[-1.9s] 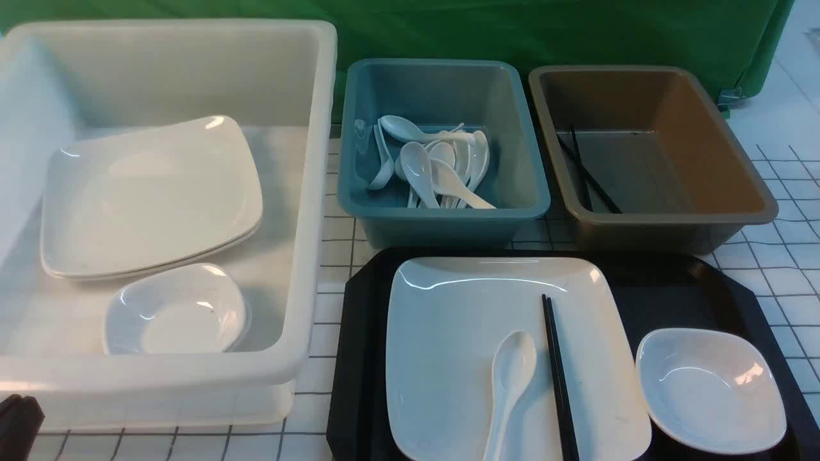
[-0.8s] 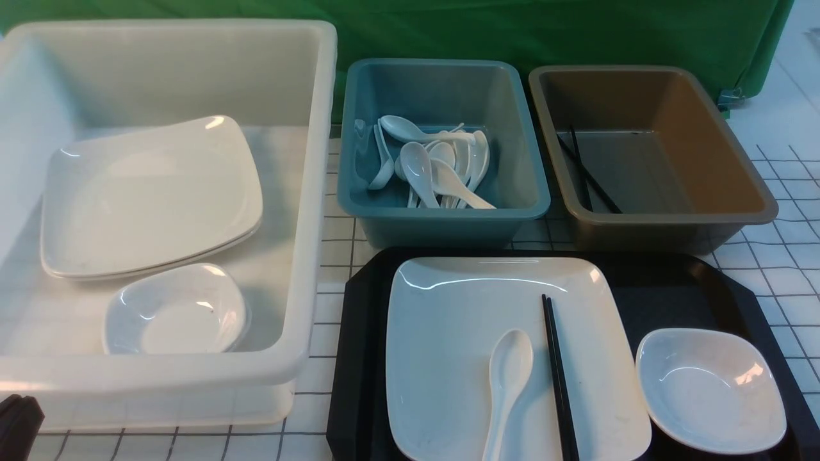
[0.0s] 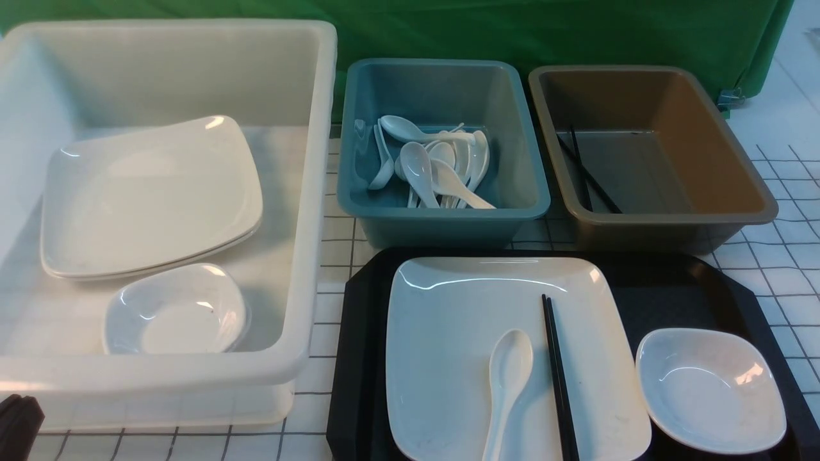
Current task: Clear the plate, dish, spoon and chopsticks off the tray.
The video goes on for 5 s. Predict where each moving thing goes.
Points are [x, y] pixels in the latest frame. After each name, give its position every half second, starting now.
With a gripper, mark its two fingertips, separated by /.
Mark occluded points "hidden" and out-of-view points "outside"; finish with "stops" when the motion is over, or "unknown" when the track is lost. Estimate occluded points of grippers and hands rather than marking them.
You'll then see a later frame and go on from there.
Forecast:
black chopsticks: [560, 382] [560, 382] [560, 382] [560, 382] [560, 382] [561, 383] [595, 313] [659, 127] [607, 156] [602, 172] [605, 172]
robot's right gripper: outside outside outside [663, 452]/[682, 451] [557, 407]/[601, 399] [551, 437]/[583, 431] [581, 399]/[599, 395] [656, 121]/[674, 123] [605, 136]/[625, 136] [671, 148]/[677, 147] outside

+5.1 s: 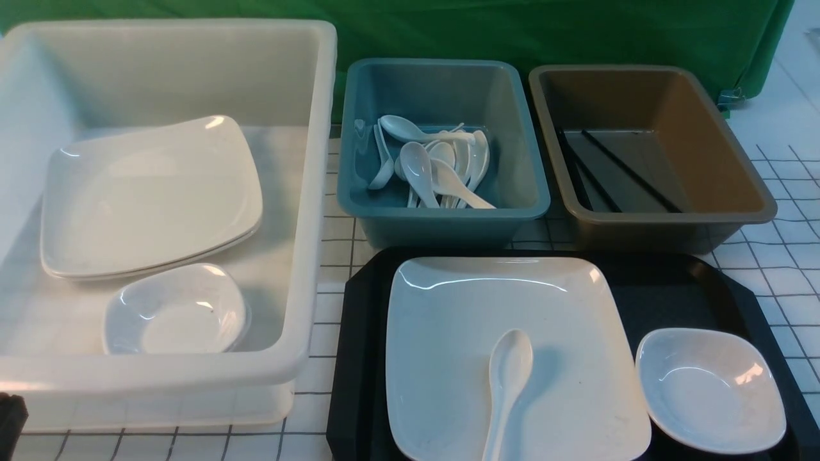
white spoon: [507, 391] [507, 391] [507, 391] [507, 391] [507, 391] [507, 391] [509, 392] [514, 397] [512, 366] [483, 191] [470, 137]
robot's left gripper: [11, 405]/[13, 405] [12, 399]/[15, 400] outside outside [342, 229]/[344, 229] [498, 391]/[522, 397] [480, 428]/[529, 445] [488, 431]/[534, 446] [503, 420]/[510, 423] [498, 134]/[506, 134] [444, 149]/[452, 149]

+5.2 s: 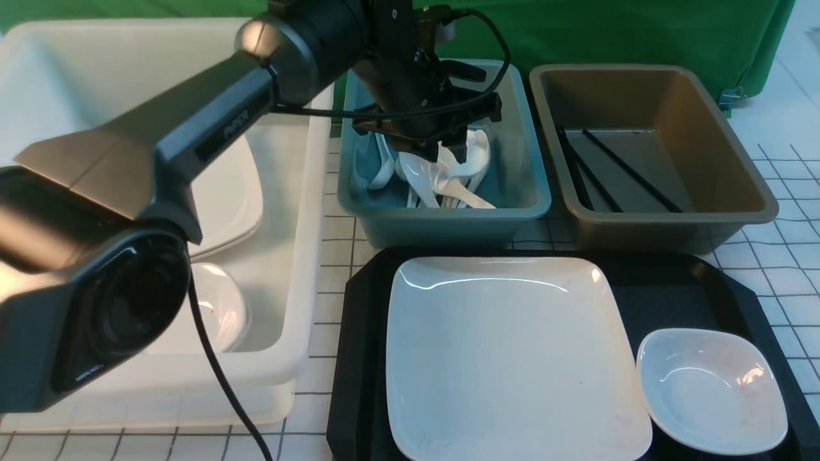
white spoon: [470, 159] [478, 168] stops
robot's left gripper: [440, 152]/[466, 149] [433, 110]/[461, 108] [476, 92]/[477, 92] [380, 407]/[391, 409] [392, 377]/[448, 380] [422, 379]/[431, 380] outside [437, 415]/outside outside outside outside

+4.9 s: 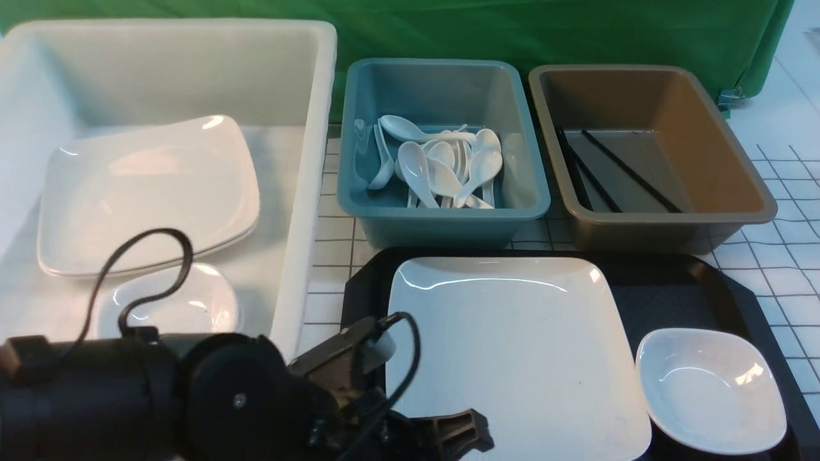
small white dish: [711, 391] [711, 391] [711, 391] [711, 391] [711, 391] [711, 391] [715, 388] [643, 324] [517, 222] [382, 203] [239, 256]
robot's left gripper: outside outside/[472, 441] [477, 352]/[485, 351] [446, 377]/[446, 377] [365, 307]/[366, 307] [365, 286]/[366, 286] [377, 289]/[378, 290] [390, 250]/[391, 250] [148, 122]/[149, 121] outside outside
robot's right gripper: outside outside outside outside outside outside/[723, 437] outside/[711, 434] [722, 425]/[727, 417] [632, 306]/[638, 299] [206, 204]/[212, 194] [108, 288]/[109, 279]

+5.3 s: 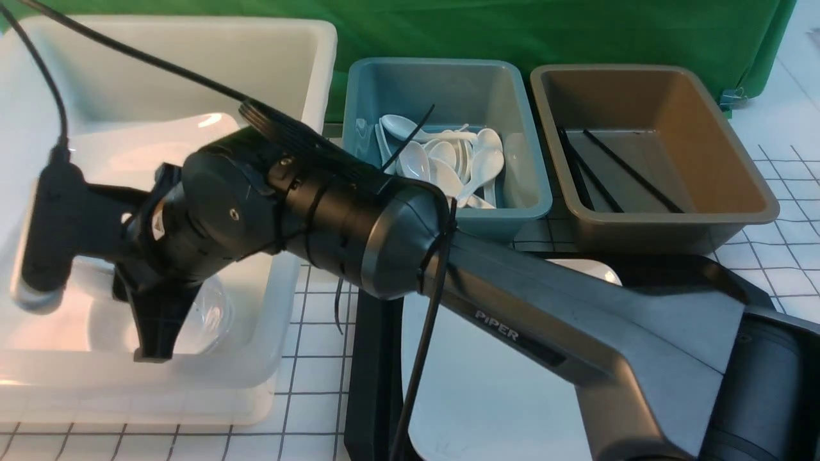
small white dish: [143, 292] [153, 297] [156, 298] stops
large white square plate: [530, 364] [530, 364] [530, 364] [530, 364] [530, 364] [530, 364] [530, 364] [529, 363] [524, 354] [535, 309] [546, 265]
robot's left gripper: outside outside outside outside [111, 92]/[114, 91] [140, 126]/[143, 125] [137, 125]/[141, 124] [138, 128]/[142, 128] [138, 128]/[141, 127] [134, 129]/[138, 128] [118, 124]/[122, 123]
robot's right gripper: [124, 295]/[126, 276] [145, 299]/[154, 268] [148, 291]/[166, 238] outside [744, 140]/[747, 138] [668, 440]/[671, 439] [649, 407]/[690, 412] [629, 414]/[671, 427] [628, 416]/[645, 422] [662, 381]/[668, 382] [697, 347]/[703, 348]

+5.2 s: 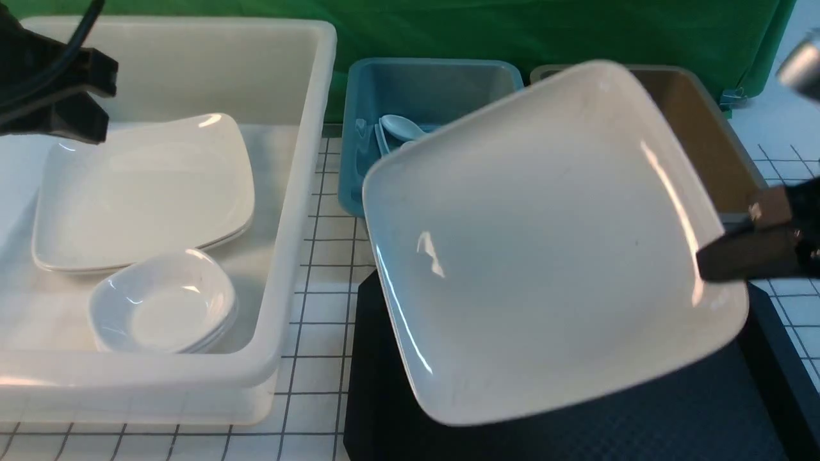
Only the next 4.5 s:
large white square plate: [551, 247] [352, 116] [96, 45] [103, 73] [110, 100] [151, 154] [132, 190] stops
robot's left gripper: [90, 119]/[94, 119] outside outside outside outside outside outside outside outside outside
robot's right gripper: [707, 263]/[713, 264] [485, 86]/[491, 89] [228, 45]/[234, 49] [232, 129]/[238, 131] [222, 139]/[228, 140] [209, 126]/[233, 132] [196, 143]/[233, 145] [334, 51]/[336, 51] outside outside

